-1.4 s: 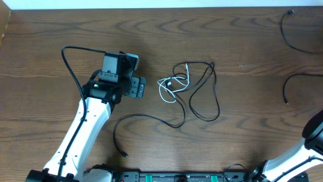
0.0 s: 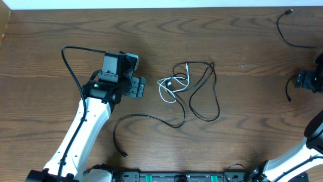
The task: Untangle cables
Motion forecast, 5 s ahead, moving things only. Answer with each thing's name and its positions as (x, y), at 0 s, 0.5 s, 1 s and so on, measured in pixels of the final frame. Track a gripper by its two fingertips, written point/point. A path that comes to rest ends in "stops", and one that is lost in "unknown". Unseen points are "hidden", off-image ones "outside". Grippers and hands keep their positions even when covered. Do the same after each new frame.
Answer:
short black cable: (302, 55) (301, 53) (301, 52) (299, 47) (296, 35) (294, 28) stops
robot's right gripper: (300, 81)/outside (299, 84)/outside (294, 78)/(318, 84) (293, 61)/(313, 66) (279, 35)/(296, 40) (284, 33)/(300, 40) (301, 42)/(318, 50) (310, 43)/outside (308, 38)/outside (294, 39)/(311, 52) (287, 20)/(305, 32)

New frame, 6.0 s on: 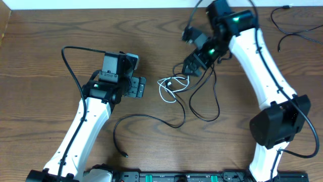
white cable: (174, 84) (174, 84) (174, 84) (173, 85) (173, 87) (170, 90) (175, 83) (180, 69) (185, 56) (193, 44) (212, 43)
long black cable: (177, 102) (177, 102) (177, 102) (177, 102) (177, 103) (179, 105) (184, 103) stops
robot's right gripper: (184, 74)/(197, 61) (173, 91)/(180, 76) (172, 95)/(175, 86) (170, 99)/(171, 94) (171, 97)/(171, 97) (172, 87)/(172, 87) (182, 71)/(182, 71) (193, 75)/(193, 75) (193, 41)/(193, 41) (207, 1)/(207, 1) outside

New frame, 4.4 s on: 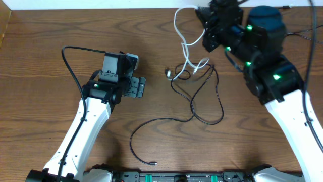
white cable: (189, 44) (208, 43) (218, 51) (216, 67) (220, 73) (229, 77) (229, 84) (223, 86) (222, 93) (222, 100) (220, 103)
robot's right gripper: (200, 9)/(200, 9) outside (231, 20)/(231, 20) (228, 46)/(228, 46) (234, 54)/(234, 54) (254, 61)/(254, 61) (257, 69)/(257, 69) (241, 68)/(241, 68) (241, 81)/(241, 81) (242, 96)/(242, 96) (236, 101)/(236, 101)

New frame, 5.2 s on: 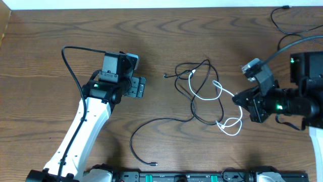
white cable: (219, 105) (214, 109) (212, 111) (201, 113) (188, 118) (180, 122) (192, 118) (218, 111) (254, 94) (290, 76) (308, 63)
robot's right gripper: (233, 99)/(233, 99) (224, 117)/(224, 117) (223, 120)/(223, 120) (199, 122)/(199, 122) (182, 130)/(182, 130) (170, 128)/(170, 128) (181, 117)/(181, 117) (234, 94)/(234, 94) (293, 73)/(293, 73) outside outside

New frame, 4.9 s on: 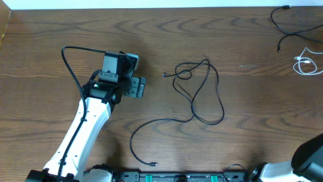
white cable: (309, 62) (305, 66) (307, 70) (307, 72) (308, 72) (308, 72) (308, 72) (308, 72) (312, 64) (314, 53) (312, 51)
robot's right gripper: outside (314, 61)/(314, 61) (308, 67)/(320, 77) outside (311, 74)/outside (298, 91)/(313, 103) (296, 96)/(311, 108) (298, 94)/(312, 105) (306, 80)/(319, 90) (302, 61)/(314, 70) (296, 57)/(309, 66)

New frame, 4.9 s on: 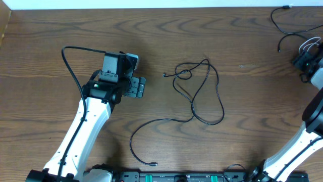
long black cable: (184, 103) (184, 103) (184, 103) (184, 103) (184, 103) (184, 103) (189, 93) (195, 82) (201, 71) (200, 72) (197, 78)
robot's right gripper: (298, 57)/(311, 66) (287, 56)/(301, 63) (236, 57)/(251, 57) (198, 87)/(209, 79) (184, 106)/(192, 94) (181, 111)/(189, 98) (189, 101)/(189, 101) (208, 53)/(208, 53) (212, 31)/(212, 31) (199, 50)/(199, 50) (187, 57)/(195, 53)

